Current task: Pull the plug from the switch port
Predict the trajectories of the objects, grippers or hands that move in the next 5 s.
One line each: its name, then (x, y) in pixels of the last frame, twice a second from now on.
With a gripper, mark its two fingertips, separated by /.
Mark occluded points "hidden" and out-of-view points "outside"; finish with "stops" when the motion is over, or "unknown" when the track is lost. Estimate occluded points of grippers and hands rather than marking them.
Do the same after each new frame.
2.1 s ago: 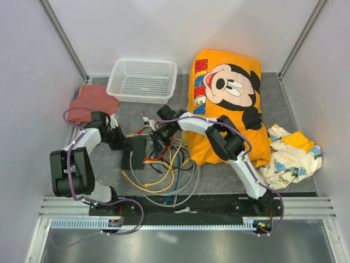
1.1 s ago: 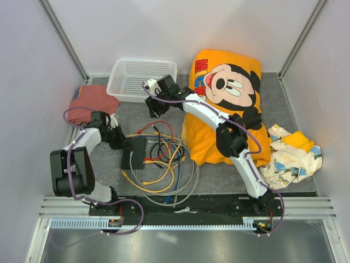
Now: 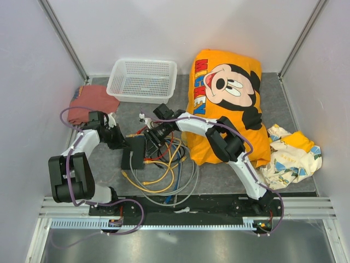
black network switch: (133, 153) (132, 152) (132, 152) (132, 152) (132, 152) (132, 152) (133, 152) (134, 152) (136, 151) (140, 149) (141, 149)
robot's right gripper: (147, 157)/(150, 155) (140, 151)/(143, 149) (144, 156)/(146, 155) (143, 158)/(145, 157) (144, 159)/(144, 158) (144, 158)/(145, 158) (146, 158)/(147, 157) (148, 157)/(149, 157) (150, 157)/(151, 157) (155, 154)/(155, 154) (154, 152)/(158, 151)

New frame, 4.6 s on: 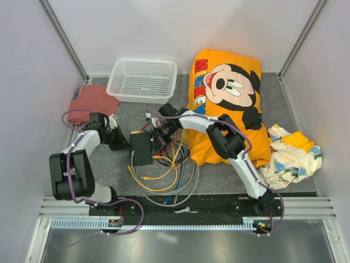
black network switch: (141, 149) (141, 149) (141, 149) (141, 149) (141, 149) (141, 149) (141, 149) (142, 149) (153, 147) (149, 150) (145, 152)
red cable: (162, 138) (162, 137) (162, 137) (162, 136) (162, 136) (162, 136) (162, 136) (164, 136) (174, 135) (170, 137) (164, 140)
black cable: (172, 153) (172, 153) (172, 153) (172, 153) (172, 153) (172, 153) (172, 153) (173, 153) (179, 152) (176, 153) (173, 154)
yellow cable: (161, 163) (161, 163) (161, 163) (161, 163) (161, 163) (161, 163) (161, 163) (162, 162) (169, 161) (166, 162) (163, 163)
blue cable: (174, 164) (174, 164) (174, 164) (174, 164) (174, 164) (174, 164) (174, 164) (175, 164) (182, 163) (180, 163) (177, 164)
robot's left gripper: (131, 147)/(131, 147) (131, 148)/(131, 148) (131, 148)/(131, 148) (131, 147)/(131, 147) (131, 147)/(131, 147) (131, 147)/(131, 147) (131, 147)/(131, 147) (131, 147)/(131, 147) (131, 148)/(131, 148) (138, 141)/(138, 141) (148, 151)/(148, 151)
robot's right gripper: (155, 154)/(156, 153) (154, 150)/(158, 148) (154, 149)/(158, 148) (154, 152)/(156, 151) (153, 154)/(155, 153) (152, 157)/(154, 156) (153, 155)/(154, 155) (155, 154)/(155, 154) (168, 151)/(168, 151) (158, 157)/(158, 157) (158, 158)/(158, 158)

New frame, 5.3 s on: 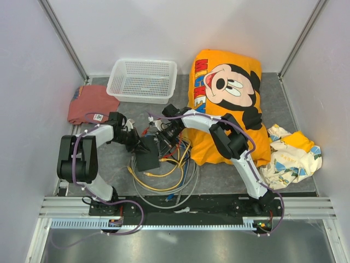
red cable: (165, 140) (169, 137) (169, 137) (169, 137) (168, 137) (174, 133) (177, 130) (173, 133) (172, 134) (168, 137) (168, 138)
robot's right gripper: (162, 157)/(162, 157) (167, 149)/(171, 148) (163, 156)/(165, 155) (163, 156)/(164, 156) (164, 156)/(164, 156) (174, 152)/(174, 152) (171, 137)/(174, 134) (164, 154)/(166, 151) (163, 158)/(164, 155) (161, 166)/(161, 158) (158, 164)/(158, 149)

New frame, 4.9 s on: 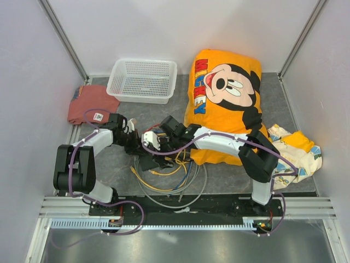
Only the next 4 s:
red cable: (168, 138) (169, 137) (170, 134) (172, 128) (172, 125) (171, 126) (172, 125) stops
yellow cable: (167, 163) (167, 163) (167, 163) (167, 163) (167, 163) (167, 163) (171, 158) stops
robot's left gripper: (147, 153)/(147, 153) (147, 153)/(147, 153) (148, 153)/(148, 153) (148, 153)/(148, 153) (148, 153)/(148, 153) (148, 153)/(148, 153) (148, 153)/(148, 153) (140, 130)/(148, 129) (116, 101)/(134, 106)
robot's right gripper: (160, 168)/(159, 154) (154, 156)/(154, 154) (161, 164)/(161, 163) (164, 148)/(165, 145) (165, 158)/(166, 154) (164, 161)/(165, 158) (176, 155)/(177, 154) (175, 137)/(181, 124) (181, 95)/(197, 84)

